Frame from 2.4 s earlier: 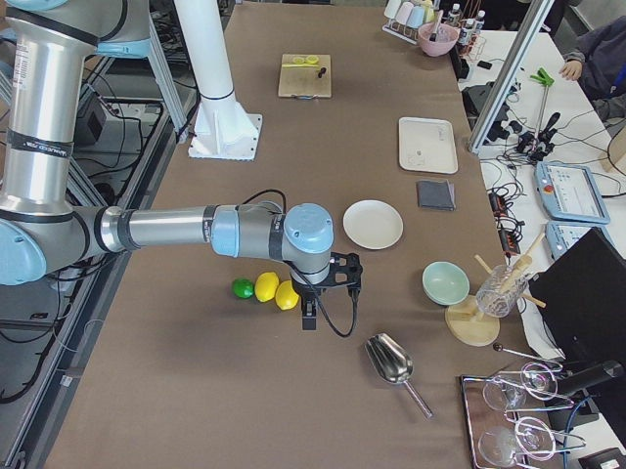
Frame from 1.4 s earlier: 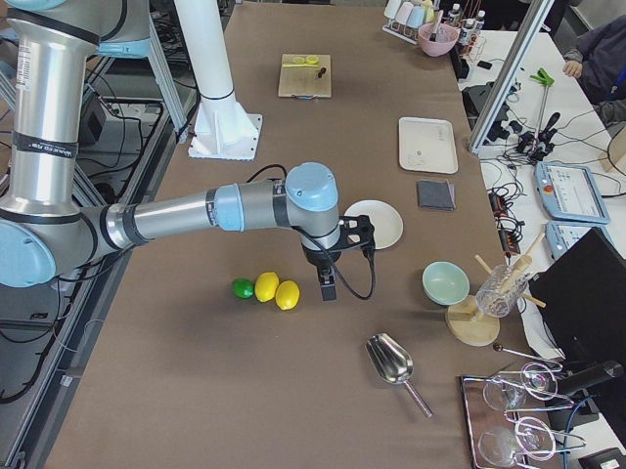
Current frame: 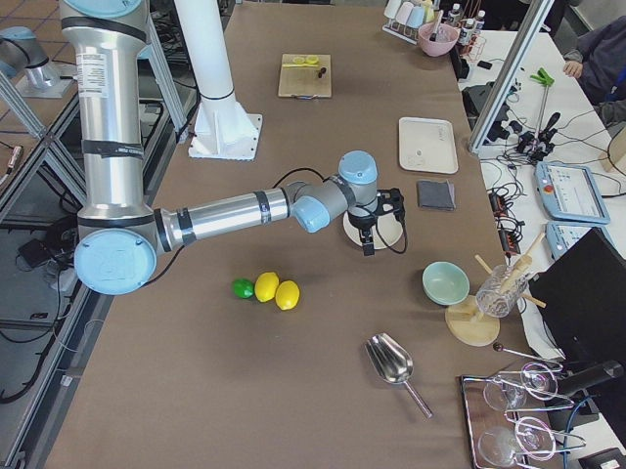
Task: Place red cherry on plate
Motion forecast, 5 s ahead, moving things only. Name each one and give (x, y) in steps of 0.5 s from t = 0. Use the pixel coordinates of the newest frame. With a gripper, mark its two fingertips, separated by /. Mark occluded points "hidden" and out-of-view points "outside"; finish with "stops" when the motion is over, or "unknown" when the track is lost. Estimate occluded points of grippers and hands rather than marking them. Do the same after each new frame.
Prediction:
round cream plate: (373, 224) (373, 224) (373, 224) (370, 221) (364, 202) (356, 169) (347, 136) (344, 129) stops
right gripper: (369, 255)/(368, 249) (366, 255)/(365, 249) (362, 256)/(362, 249) (361, 251)/(361, 245) (355, 228)/(355, 224) (343, 190)/(343, 187) (331, 152)/(331, 149) (339, 145)/(339, 142) (355, 148)/(354, 144) (372, 176)/(372, 172) (377, 205)/(377, 200)
left gripper: outside outside outside outside outside outside outside outside outside (342, 21)/(342, 18) (335, 42)/(335, 37)

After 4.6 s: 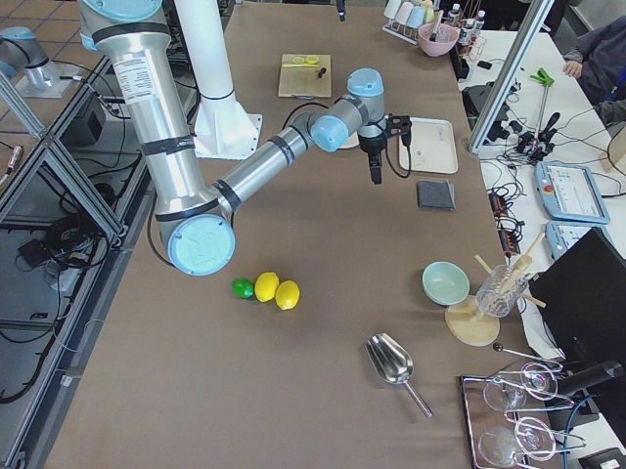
dark red cherry pair: (322, 72) (322, 72) (322, 72) (322, 72) (322, 72) (328, 79) (337, 90) (346, 100) hidden hidden hidden
right gripper: (377, 184)/(377, 180) (377, 211)/(377, 207) (377, 237)/(377, 232) (376, 237)/(376, 232) (376, 238)/(376, 233) (375, 240)/(375, 235) (374, 241)/(374, 236) (373, 243)/(373, 238) (371, 245)/(371, 240) (370, 247)/(369, 242) (364, 263)/(363, 258)
left gripper: (342, 21)/(342, 18) (333, 48)/(332, 44) (324, 72)/(323, 68) (324, 74)/(323, 70) (324, 76)/(324, 72) (329, 83)/(329, 79) (336, 93)/(336, 89) (344, 103)/(344, 99) (349, 105)/(349, 101) (353, 107)/(353, 102) outside

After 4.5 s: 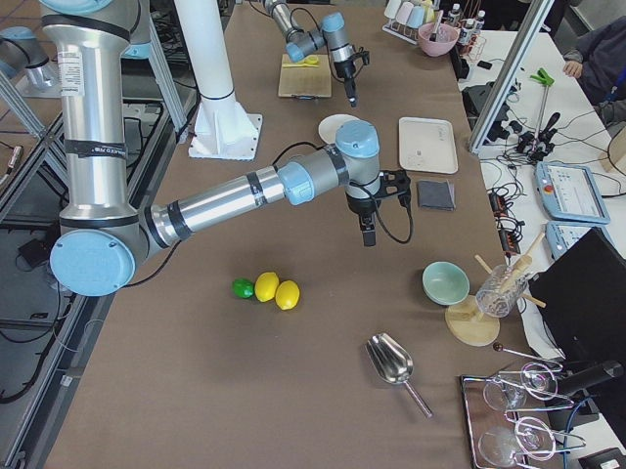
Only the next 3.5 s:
right gripper: (370, 246)/(369, 241) (365, 263)/(364, 258) (358, 280)/(357, 275) (338, 310)/(337, 305) (330, 323)/(330, 318) (323, 335)/(323, 330) stops

